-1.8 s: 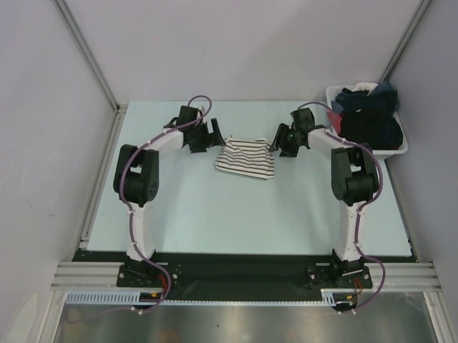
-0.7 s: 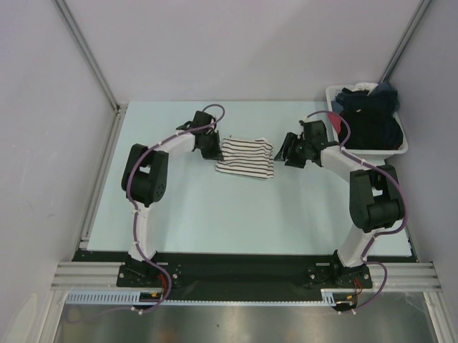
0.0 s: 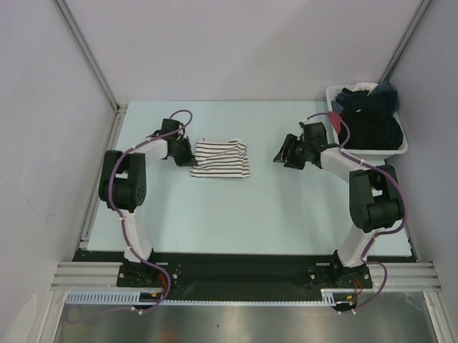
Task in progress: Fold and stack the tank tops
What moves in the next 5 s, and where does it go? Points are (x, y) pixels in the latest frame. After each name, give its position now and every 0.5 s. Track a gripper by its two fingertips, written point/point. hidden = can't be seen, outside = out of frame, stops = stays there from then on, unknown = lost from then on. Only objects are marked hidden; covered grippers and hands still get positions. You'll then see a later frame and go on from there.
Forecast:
black-and-white striped tank top: (220, 159) (171, 169) (166, 170) (170, 170) stops
black tank top: (364, 129) (364, 129) (364, 129) (364, 129) (364, 129) (364, 129) (364, 129) (364, 129) (364, 129) (362, 129) (354, 121)
robot's left gripper: (197, 164)/(197, 164) (147, 181)/(147, 181) (134, 188)/(144, 169) (169, 176)/(184, 164) (189, 171)/(206, 164) (208, 186)/(226, 186) (190, 180)/(212, 182) (209, 168)/(232, 171) (218, 171)/(239, 176) stops
robot's right gripper: (275, 160)/(284, 164) (274, 160)/(283, 164) (275, 160)/(284, 164) (267, 157)/(285, 160) (276, 155)/(294, 158) (273, 178)/(292, 179) (289, 161)/(311, 166) (336, 145)/(355, 161) (357, 128)/(370, 145) (354, 133)/(356, 136) (365, 94)/(365, 94)

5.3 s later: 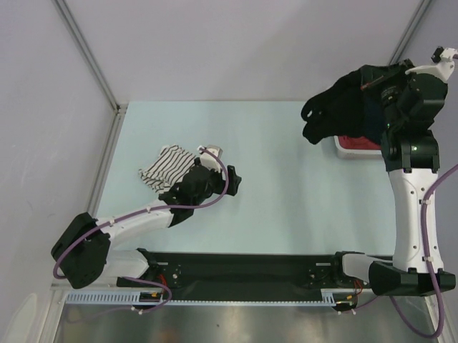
black-and-white striped tank top: (171, 169) (171, 169) (171, 169) (171, 169) (169, 170) (163, 168) (158, 168) stops
black tank top: (342, 106) (277, 138) (256, 171) (261, 185) (261, 185) (261, 185) (261, 185) (261, 185) (260, 182) (257, 184) (258, 202)
robot's left gripper: (219, 172)/(240, 178) (194, 168)/(217, 168) (188, 170)/(212, 168) (195, 170)/(220, 170) (206, 177)/(217, 175) (190, 162)/(200, 157) (215, 167)/(234, 165) (228, 199)/(246, 201) (236, 197)/(236, 197) (196, 165)/(196, 165) (192, 174)/(192, 174)
robot's right gripper: (365, 67)/(365, 67) (270, 119)/(270, 119) (275, 151)/(292, 154) (261, 190)/(274, 189) (258, 191)/(270, 189) (260, 191)/(271, 189) (254, 202)/(266, 199) (284, 187)/(303, 190) (299, 188)/(299, 188) (310, 168)/(310, 168) (302, 163)/(318, 170)

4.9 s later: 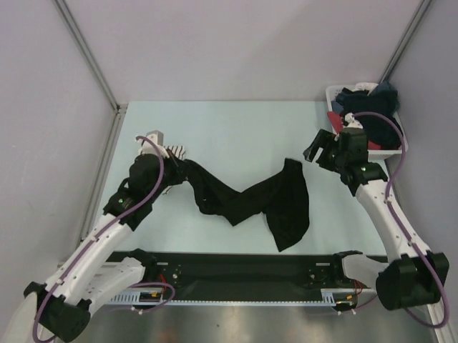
robot's left gripper: (190, 164)/(190, 164) (189, 174)/(189, 174) (193, 171)/(193, 171) (182, 172)/(201, 165) (171, 174)/(190, 166) (173, 180)/(193, 173) (173, 180)/(194, 175) (180, 181)/(201, 179) (183, 181)/(205, 180) (207, 184)/(228, 189) (237, 201)/(251, 208)
robot's right gripper: (305, 153)/(323, 160) (284, 186)/(300, 189) (291, 178)/(301, 181) (293, 177)/(309, 182) (294, 173)/(314, 180) (295, 173)/(316, 181) (289, 175)/(306, 180) (286, 177)/(299, 181) (289, 179)/(289, 179) (321, 172)/(321, 172) (315, 175)/(315, 175)

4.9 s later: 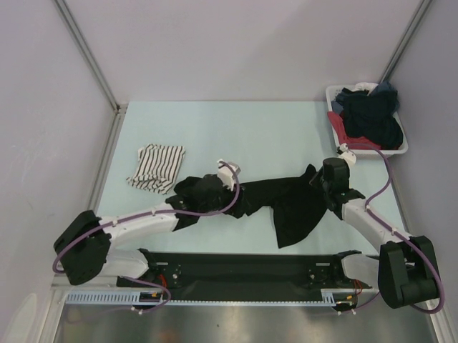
black tank top: (263, 200) (263, 200) (263, 200) (263, 201) (258, 200) (258, 202) (258, 202) (258, 202) (257, 199) (248, 188) (196, 193)
robot's left gripper: (233, 197)/(249, 205) (244, 213)/(255, 217) (246, 209)/(247, 209) (228, 190)/(228, 190) (213, 182)/(213, 182) (214, 186)/(214, 186) (214, 186)/(214, 186) (214, 187)/(214, 187) (214, 186)/(214, 186) (203, 144)/(203, 144) (150, 134)/(150, 134)
robot's right gripper: (316, 176)/(316, 176) (315, 176)/(315, 176) (315, 176)/(315, 176) (303, 174)/(311, 177) (294, 175)/(303, 178) (286, 178)/(297, 181) (290, 178)/(298, 179) (289, 179)/(295, 180) (292, 178)/(292, 178) (316, 133)/(316, 133) (335, 135)/(335, 135)

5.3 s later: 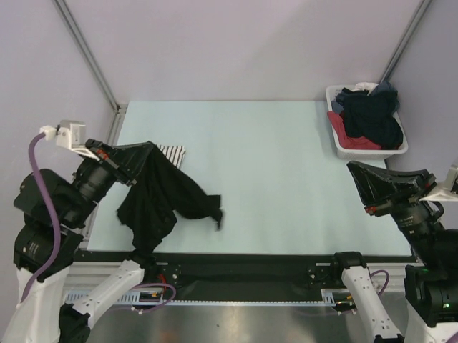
black tank top: (162, 197) (177, 200) (221, 195) (252, 213) (264, 221) (264, 221) (260, 219) (249, 217) (247, 216) stops
robot's left gripper: (152, 142)/(152, 142) (185, 150)/(185, 150) (265, 140)/(265, 140) (216, 141)/(216, 141) (215, 199)/(215, 199) (213, 196)/(213, 196) (217, 172)/(217, 172) (217, 157)/(217, 157) (208, 155)/(208, 155) stops
robot's right gripper: (350, 157)/(350, 157) (281, 190)/(290, 190) (279, 180)/(291, 180) (288, 175)/(301, 177) (282, 191)/(292, 192) (272, 206)/(280, 207) (249, 210)/(249, 210) (227, 220)/(237, 212) (277, 207)/(289, 208) (278, 216)/(278, 216) (250, 225)/(250, 225)

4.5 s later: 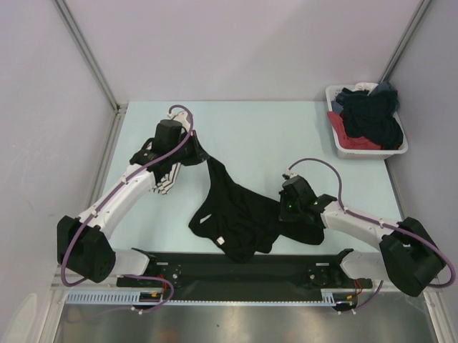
black tank top: (247, 216) (243, 216) (248, 192) (245, 198) (243, 201) (244, 196) stops
robot's left gripper: (208, 156)/(208, 156) (209, 154)/(209, 154) (196, 140)/(196, 140) (165, 142)/(165, 142) (192, 129)/(192, 129) (204, 127)/(225, 122) (215, 186)/(233, 189) (224, 228)/(241, 231) (222, 221)/(227, 221) (203, 203)/(204, 203) (218, 225)/(234, 229)
robot's right gripper: (277, 216)/(277, 216) (254, 220)/(254, 220) (310, 151)/(310, 151) (334, 155)/(334, 155) (310, 154)/(310, 154) (301, 141)/(314, 148) (300, 193)/(311, 198) (298, 219)/(308, 225) (307, 218)/(307, 218) (323, 209)/(324, 209) (321, 205)/(328, 211)

